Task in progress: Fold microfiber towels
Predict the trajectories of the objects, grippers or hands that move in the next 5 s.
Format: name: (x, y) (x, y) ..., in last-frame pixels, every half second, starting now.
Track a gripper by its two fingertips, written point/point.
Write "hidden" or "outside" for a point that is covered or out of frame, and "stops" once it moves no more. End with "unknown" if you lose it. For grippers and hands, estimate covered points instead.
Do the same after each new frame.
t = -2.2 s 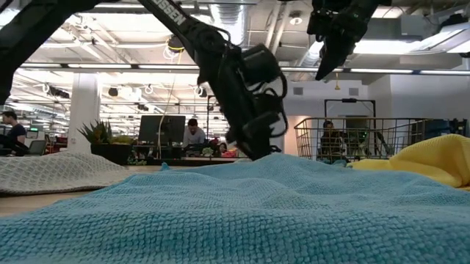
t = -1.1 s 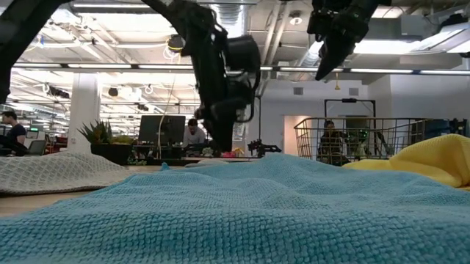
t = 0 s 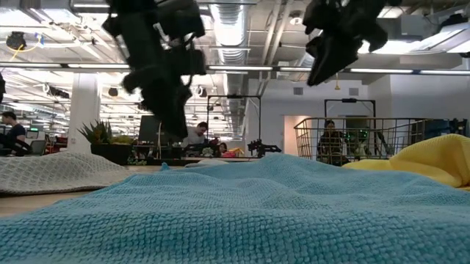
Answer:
robot's left gripper: (185, 139)/(181, 140) (198, 162)/(193, 167) (200, 161)/(198, 169) (208, 151)/(206, 159) (204, 167)/(202, 175) (209, 160)/(207, 167) (212, 147)/(210, 154) (208, 164)/(205, 171) (207, 171)/(204, 177) (216, 156)/(214, 160) (207, 170)/(204, 175)
robot's right gripper: (312, 84)/(306, 85) (293, 106)/(289, 105) (290, 129)/(286, 127) (288, 133)/(284, 131) stops

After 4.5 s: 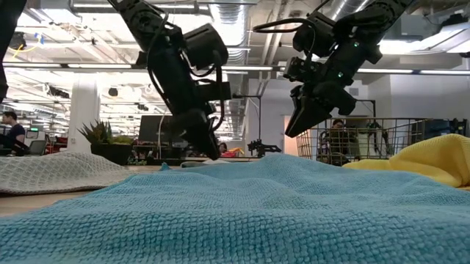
folded gray towel: (234, 165) (234, 165) (234, 165) (234, 165) (231, 160) (237, 155) (238, 153) stops
robot's left gripper: (216, 156)/(214, 160) (207, 170)/(204, 175) (202, 179)/(201, 181) (206, 174)/(206, 174) (219, 154)/(219, 154) (236, 137)/(236, 137) (230, 138)/(230, 138) (230, 138)/(230, 138) (230, 138)/(230, 138) (232, 136)/(232, 136) (237, 130)/(237, 130)
robot's right gripper: (290, 135)/(287, 134) (290, 135)/(286, 134) (290, 135)/(286, 133) (290, 135)/(286, 134) (293, 135)/(283, 131) (290, 159)/(281, 153) (288, 159)/(280, 151) (284, 157)/(278, 148) (285, 158)/(280, 151) (287, 158)/(282, 154) (286, 158)/(284, 156)

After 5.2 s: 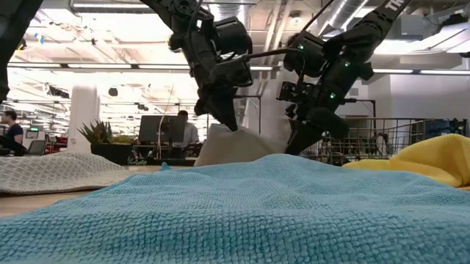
folded gray towel: (239, 150) (249, 136) (268, 113) (288, 87) (309, 71) (330, 89) (330, 111) (330, 129) (332, 141) (334, 144) (338, 144)
folded teal towel: hidden (261, 133) (277, 113) (295, 88) (315, 72) (336, 90) (337, 112) (337, 130) (339, 142) (341, 145) (345, 145)
robot's left gripper: (233, 131)/(233, 131) (226, 118)/(226, 118) (241, 65)/(241, 65) (262, 30)/(262, 30) (289, 45)/(289, 45) (309, 68)/(309, 68) (311, 88)/(311, 88) (309, 106)/(309, 106) (308, 117)/(308, 117) (311, 123)/(311, 123) (312, 124)/(312, 124)
robot's right gripper: (285, 157)/(285, 156) (281, 121)/(281, 120) (286, 73)/(286, 73) (306, 44)/(306, 44) (333, 51)/(333, 51) (350, 67)/(350, 67) (351, 88)/(351, 88) (350, 107)/(350, 107) (349, 125)/(349, 125) (357, 132)/(357, 132) (358, 134)/(359, 134)

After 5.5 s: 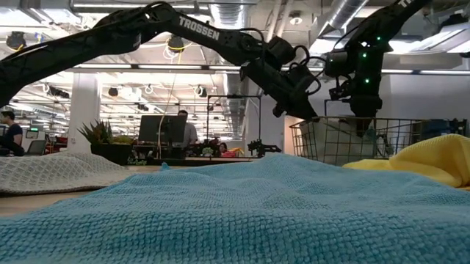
folded gray towel: (342, 144) (336, 141) (328, 138) (326, 139) (333, 141) (338, 141) (340, 142) (343, 142) stops
folded teal towel: (349, 145) (343, 142) (334, 140) (332, 141) (340, 143) (345, 143) (347, 144) (349, 144) hidden hidden hidden
robot's left gripper: (317, 120)/(317, 120) (326, 111)/(326, 111) (311, 102)/(311, 102) (313, 106)/(313, 106) (321, 108)/(321, 108) (327, 112)/(327, 112) (329, 112)/(329, 112) (333, 111)/(336, 109) (336, 110)/(342, 106) (318, 87)/(324, 81) (310, 82)/(316, 76)
robot's right gripper: (364, 136)/(364, 136) (357, 129)/(357, 129) (338, 118)/(338, 117) (346, 127)/(346, 127) (358, 134)/(358, 133) (364, 136)/(364, 136) (365, 137)/(364, 136) (369, 137)/(368, 136) (369, 136)/(366, 134) (342, 120)/(349, 122) (346, 137)/(357, 140)

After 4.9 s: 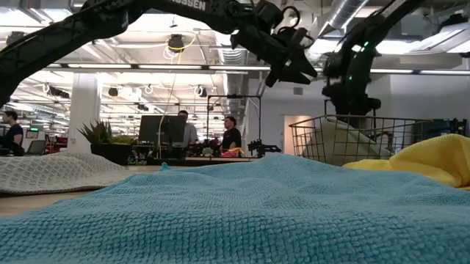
folded gray towel: (344, 144) (344, 144) (339, 147) (339, 147) (337, 147) (331, 151) stops
robot's left gripper: (311, 81)/(317, 75) (310, 83)/(316, 77) (310, 84)/(316, 77) (310, 84)/(316, 78) (310, 84)/(316, 77) (310, 84)/(316, 77) (310, 84)/(316, 77) (300, 68)/(306, 63) (246, 55)/(251, 50) (204, 69)/(206, 58) (170, 139)/(173, 131)
robot's right gripper: (340, 129)/(351, 131) (350, 155)/(361, 157) (348, 161)/(359, 163) (344, 161)/(354, 163) (343, 162)/(343, 162) (348, 162)/(349, 162) (348, 162)/(355, 161) (345, 139)/(354, 139) (336, 70)/(339, 73) (341, 43)/(337, 59) (349, 39)/(343, 57)

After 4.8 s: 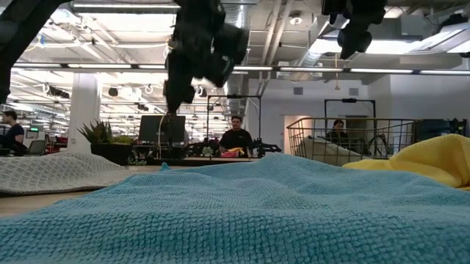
large turquoise towel: (246, 204) (246, 204) (246, 204) (246, 204) (232, 193) (219, 182) (169, 131) (175, 133) (175, 133) (175, 132) (170, 126)
yellow towel: (432, 165) (432, 165) (432, 165) (432, 165) (424, 165) (417, 166) (402, 168) stops
robot's left gripper: (171, 113)/(172, 104) (169, 157)/(172, 149) (164, 172)/(166, 164) (167, 177)/(167, 175) (174, 150)/(174, 150) (189, 89)/(189, 89) (200, 21)/(200, 21) (201, 17)/(201, 17) (203, 14)/(203, 14) (206, 9)/(206, 9) outside
robot's right gripper: (348, 41)/(342, 58) (348, 40)/(343, 57) (348, 40)/(343, 57) (348, 40)/(343, 57) (343, 48)/(339, 65) (291, 72)/(288, 83) (262, 57)/(261, 66) (241, 34)/(236, 43) (220, 42)/(209, 52) (219, 30)/(201, 43) (239, 59)/(220, 72)

